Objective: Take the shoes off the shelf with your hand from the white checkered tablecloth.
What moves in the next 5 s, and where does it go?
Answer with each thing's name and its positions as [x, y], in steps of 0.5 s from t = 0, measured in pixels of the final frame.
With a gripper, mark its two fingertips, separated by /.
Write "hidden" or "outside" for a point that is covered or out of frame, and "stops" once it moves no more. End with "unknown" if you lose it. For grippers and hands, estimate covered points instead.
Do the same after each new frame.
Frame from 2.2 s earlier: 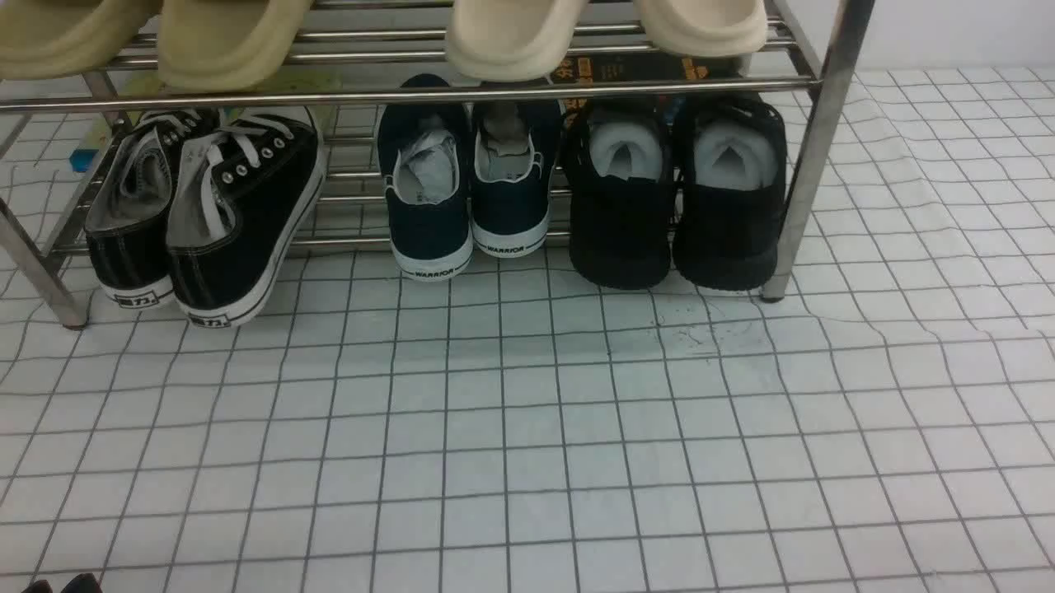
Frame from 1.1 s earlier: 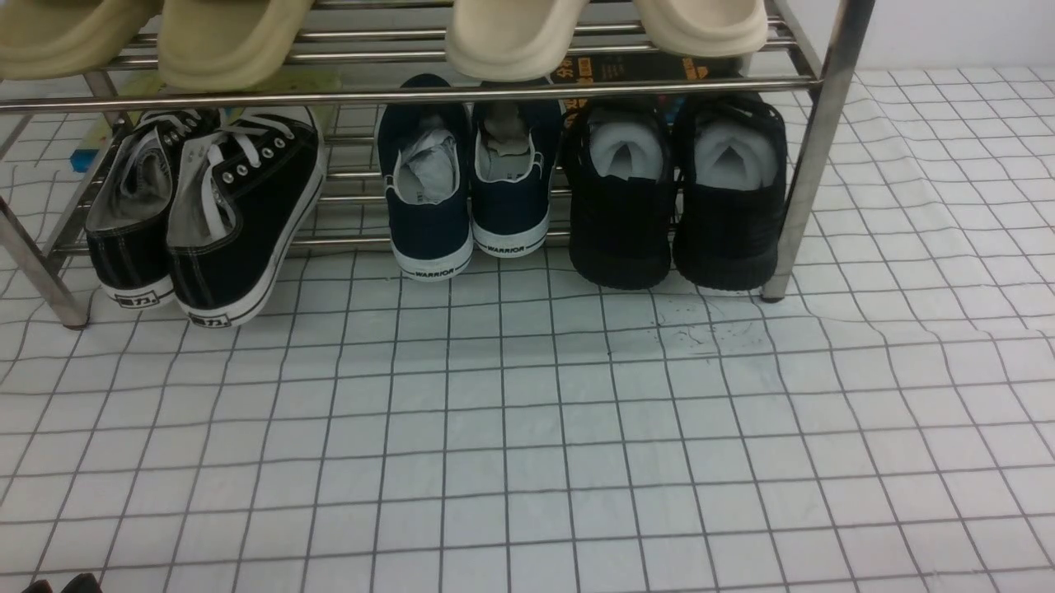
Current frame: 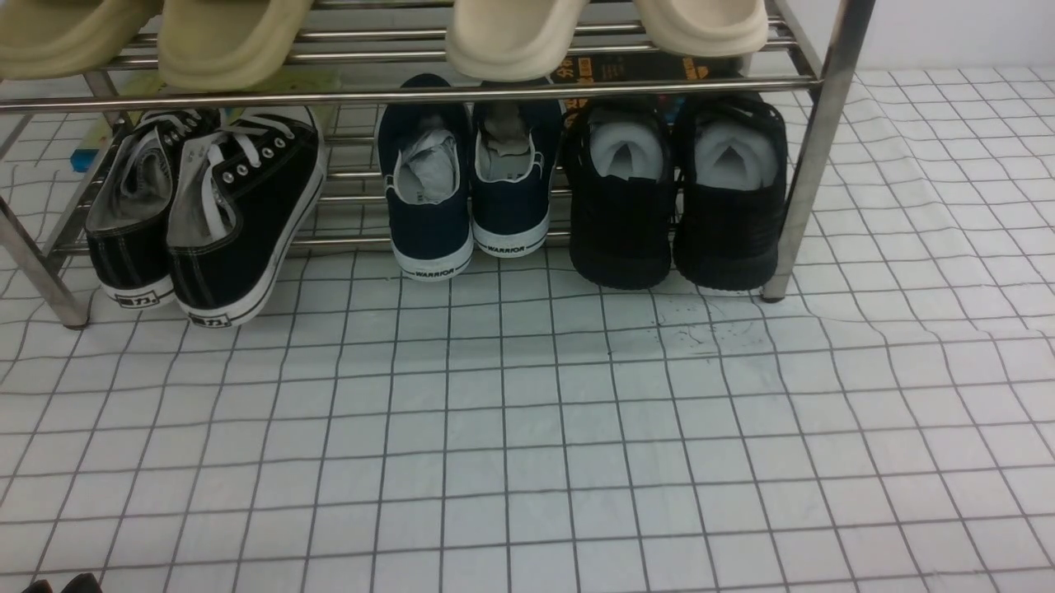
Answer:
black knit sneaker: [622, 184] [622, 184] [622, 184] [622, 185] [622, 186] [622, 186] [646, 209] [670, 231] [694, 254] [681, 410] [651, 401]
black knit sneaker with tongue logo: [727, 184] [727, 184] [727, 184] [727, 184] [727, 184] [727, 184] [725, 195] [724, 206] [722, 217] [720, 229] [720, 229]
robot's right gripper: outside outside [855, 400]/[873, 398] [605, 223]/[645, 200] [578, 209]/[635, 159] [583, 240]/[627, 192] [615, 201]/[618, 199] [659, 209]/[661, 206] [704, 236]/[707, 233] [680, 386]/[683, 381] [646, 430]/[648, 425]

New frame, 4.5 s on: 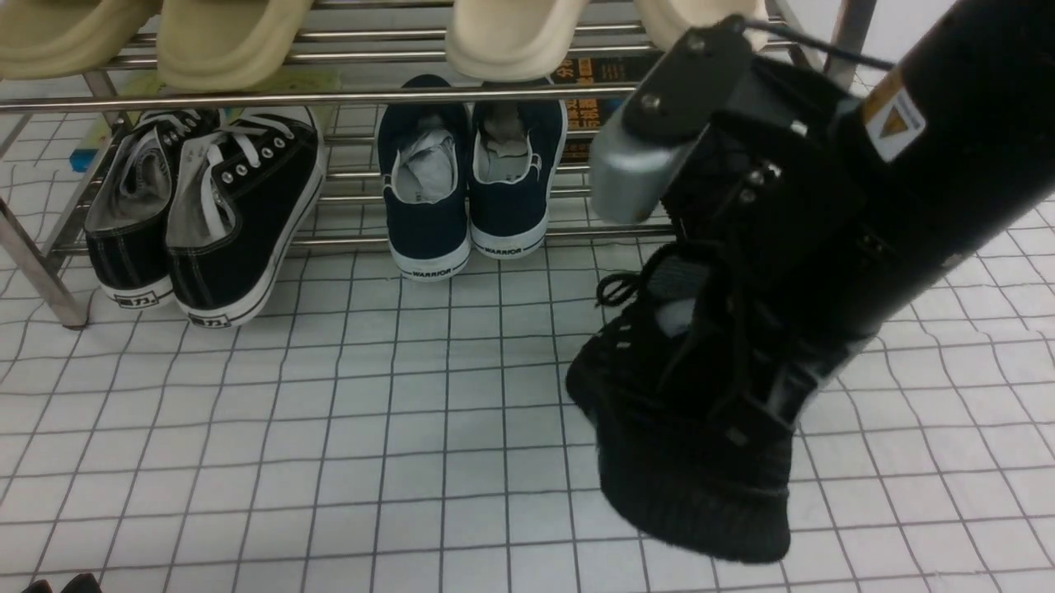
black knit sneaker: [681, 410] [651, 401] [620, 401] [590, 436] [584, 451] stops
black knit sneaker with tongue logo: [720, 229] [720, 229] [720, 229] [720, 229] [720, 229] [720, 229] [723, 241] [761, 322] [819, 443] [788, 442] [767, 444]
robot's right gripper: [680, 386]/[683, 381] [646, 430]/[648, 425] [611, 381]/[614, 376] [545, 472]/[565, 438] [593, 315]/[658, 276] [637, 301]/[702, 279] [671, 303]/[682, 298] [776, 297]/[779, 295] [820, 444]/[824, 443] [761, 452]/[765, 451] [698, 475]/[732, 466]

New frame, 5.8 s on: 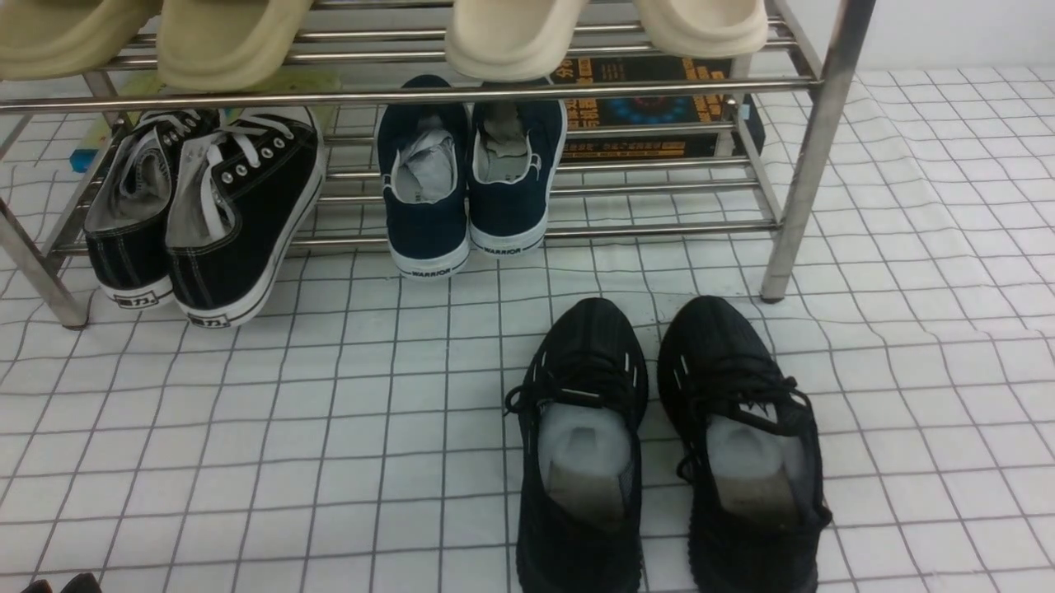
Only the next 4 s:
robot's right gripper: outside [1002, 377]/[1003, 377] [987, 407]/[989, 405] outside outside outside outside stops

